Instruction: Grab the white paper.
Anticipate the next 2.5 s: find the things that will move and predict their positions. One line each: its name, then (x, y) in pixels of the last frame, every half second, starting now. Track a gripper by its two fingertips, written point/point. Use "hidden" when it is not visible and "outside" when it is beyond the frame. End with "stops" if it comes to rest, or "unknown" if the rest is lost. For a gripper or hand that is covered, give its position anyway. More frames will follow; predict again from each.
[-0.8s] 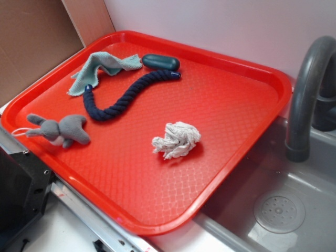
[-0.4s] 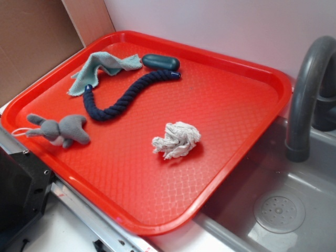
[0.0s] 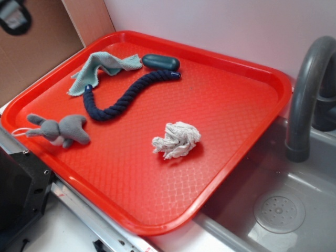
robot's right gripper: outside/(37, 24) (125, 40)/(124, 77) (180, 97)/(176, 134) (193, 127)/(188, 163) (188, 137)/(186, 168) (181, 140)/(181, 156)

